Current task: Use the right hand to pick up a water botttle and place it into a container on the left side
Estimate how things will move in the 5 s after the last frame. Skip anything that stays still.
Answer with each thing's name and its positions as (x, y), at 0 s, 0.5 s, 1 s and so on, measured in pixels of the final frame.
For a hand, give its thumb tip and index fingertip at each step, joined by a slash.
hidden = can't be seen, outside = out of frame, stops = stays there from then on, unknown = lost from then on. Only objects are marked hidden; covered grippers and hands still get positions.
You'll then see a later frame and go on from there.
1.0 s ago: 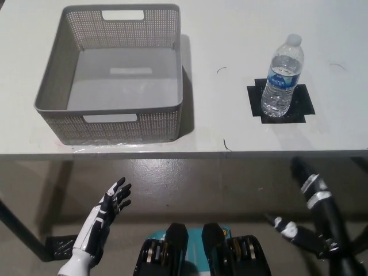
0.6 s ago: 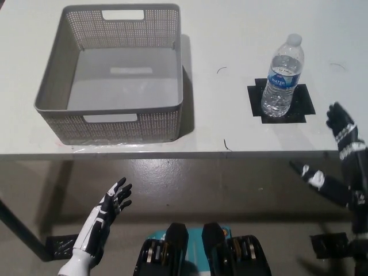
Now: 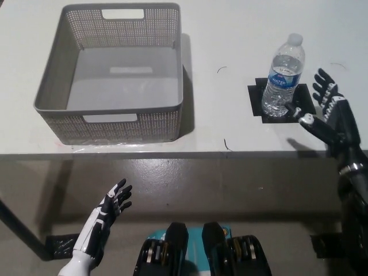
clear plastic water bottle: (283, 79) (282, 77) (278, 70) (267, 32) (191, 5) (135, 30) (130, 54) (146, 80) stops
left hand: (107, 195)/(125, 179) (108, 196)/(126, 181) (109, 197)/(127, 182) (111, 197)/(129, 182) (112, 197)/(130, 182) (112, 194)/(131, 180) stops
right hand: (286, 105)/(320, 70) (271, 91)/(298, 72) (255, 67)/(286, 60) (249, 23)/(279, 17) (176, 3)/(203, 2) (114, 24)/(142, 8) (107, 55)/(134, 22) (101, 52)/(133, 12) (125, 22)/(167, 0) (231, 101)/(272, 53) (263, 191)/(300, 147)

